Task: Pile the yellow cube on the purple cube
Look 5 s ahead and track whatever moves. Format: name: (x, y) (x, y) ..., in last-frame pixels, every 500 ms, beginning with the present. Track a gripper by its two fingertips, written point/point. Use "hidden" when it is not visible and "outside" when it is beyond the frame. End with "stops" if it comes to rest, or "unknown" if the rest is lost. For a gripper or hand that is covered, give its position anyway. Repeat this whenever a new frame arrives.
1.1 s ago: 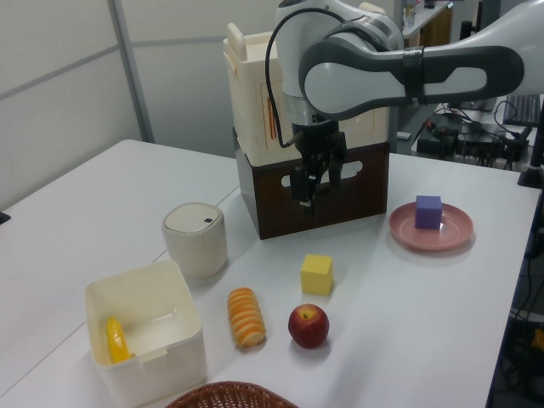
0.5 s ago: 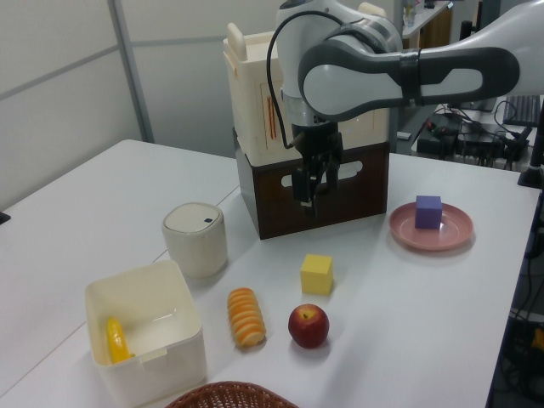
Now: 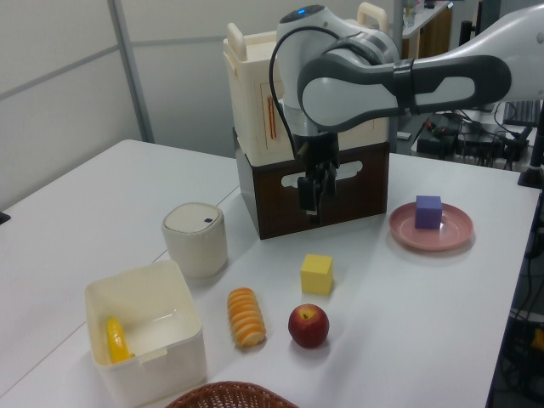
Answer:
yellow cube: (317, 275) (317, 275) (317, 275) (315, 271) (315, 269) (315, 269) (318, 266) (330, 248) (379, 208) (423, 184) (436, 182)
gripper: (330, 195)/(316, 222) (335, 212)/(322, 238) (334, 234)/(321, 259) (331, 254)/(319, 279) (328, 252)/(317, 277) (329, 246)/(319, 272) (328, 258)/(321, 276) (343, 238)/(337, 252) (389, 198)/(387, 210) (434, 173)/(434, 185) (445, 172)/(447, 184)

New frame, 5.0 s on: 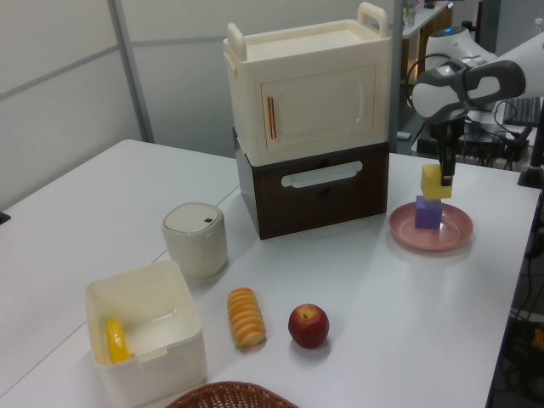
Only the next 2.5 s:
gripper: (445, 172)/(447, 184) (438, 174)/(440, 188) (436, 166)/(439, 187) (427, 154)/(428, 175) (361, 170)/(346, 192) (328, 181)/(303, 204)

